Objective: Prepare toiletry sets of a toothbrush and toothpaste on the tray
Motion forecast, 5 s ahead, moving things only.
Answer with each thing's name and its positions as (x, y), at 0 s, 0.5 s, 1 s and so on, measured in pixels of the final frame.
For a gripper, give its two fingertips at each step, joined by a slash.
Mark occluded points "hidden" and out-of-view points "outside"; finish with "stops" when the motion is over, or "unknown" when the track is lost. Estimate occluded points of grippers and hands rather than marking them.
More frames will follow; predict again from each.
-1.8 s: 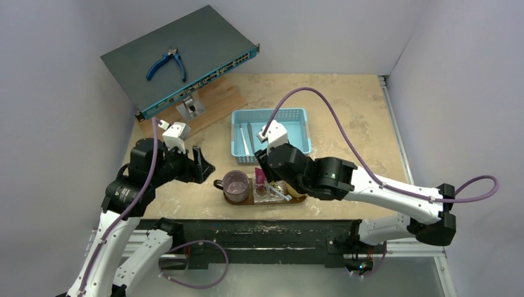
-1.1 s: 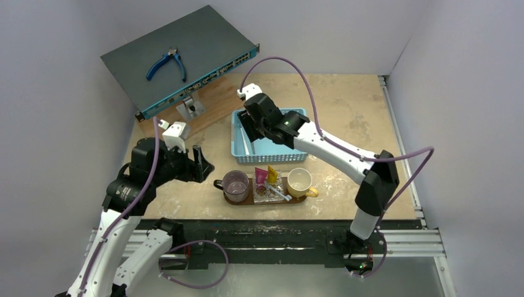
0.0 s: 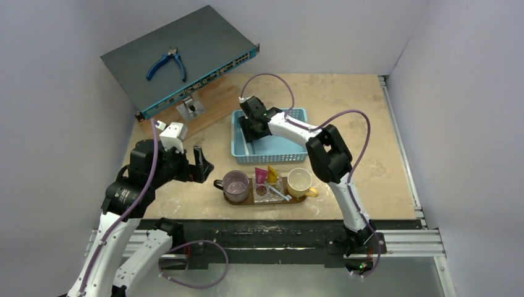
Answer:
gray toothbrush: (251, 139) (253, 139) (256, 138) (266, 128) (272, 113) (256, 119) (233, 125) (228, 126) (229, 128) (238, 140) (241, 154)
robot's left gripper: (189, 161)/(213, 166) (189, 161)/(213, 166) (188, 161)/(212, 166) (193, 160)/(216, 166) (214, 148)/(229, 160) (233, 143)/(235, 154) (234, 149)/(231, 160) (234, 156)/(232, 163) (234, 161)/(234, 162) (233, 174)/(233, 175) (229, 190)/(229, 192)
robot's right gripper: (248, 140)/(257, 137) (253, 139)/(255, 138) (259, 141)/(259, 141) (264, 120)/(264, 120) (272, 105)/(272, 105) (255, 116)/(255, 116) (233, 123)/(233, 123) (228, 124)/(228, 124) (228, 127)/(228, 127) (250, 142)/(258, 127) (265, 157)/(274, 135)

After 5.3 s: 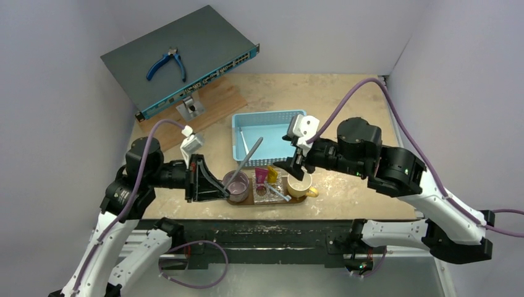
gray toothbrush: (243, 163) (247, 166) (248, 168) (248, 171) (249, 175) (250, 178) (251, 181) (251, 185) (251, 187) (251, 178) (249, 180)
robot's left gripper: (230, 193)/(230, 194) (232, 194)/(232, 194) (233, 195)/(233, 196) (232, 198)/(233, 198) (229, 200)/(229, 201) (228, 198)/(229, 198) (227, 191)/(227, 192) (226, 185)/(227, 185) (225, 180)/(226, 180) (224, 175)/(225, 176) (220, 173)/(220, 174)
robot's right gripper: (273, 162)/(281, 139) (269, 167)/(271, 145) (253, 177)/(249, 158) (250, 175)/(247, 163) (252, 181)/(249, 170) (255, 186)/(253, 175) (255, 191)/(254, 178) (254, 198)/(254, 185) (252, 202)/(252, 189) (266, 194)/(270, 174) (269, 166)/(284, 149)

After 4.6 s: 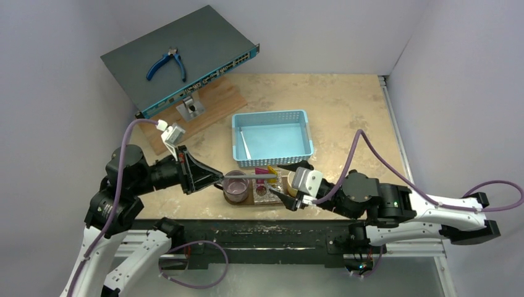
gray toothbrush: (250, 176) (249, 182) (250, 185) (253, 185) (258, 187) hidden hidden hidden hidden hidden hidden
robot's left gripper: (223, 174)/(223, 175) (223, 178)/(223, 178) (234, 183)/(235, 184) (238, 182)/(240, 183) (247, 186)/(248, 187) (256, 189)/(258, 190) (259, 189)/(260, 190) (261, 187)/(262, 188) (262, 188)/(263, 189) (260, 185)/(265, 191) (263, 178)/(271, 188)
robot's right gripper: (268, 188)/(275, 168) (277, 145)/(293, 133) (297, 124)/(316, 119) (299, 128)/(317, 124) (299, 132)/(316, 127) (299, 134)/(316, 129) stops

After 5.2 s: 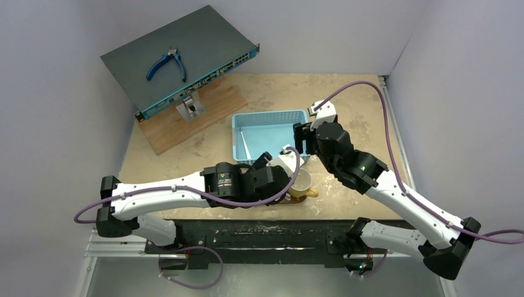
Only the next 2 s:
robot's left gripper: (262, 172)/(274, 186) (247, 135)/(271, 157) (204, 102)/(234, 113) (176, 122)/(206, 132) (181, 141)/(209, 151)
robot's right gripper: (295, 135)/(316, 129) (298, 114)/(323, 109) (325, 90)/(350, 90) (327, 113)/(352, 112) (324, 135)/(348, 130)

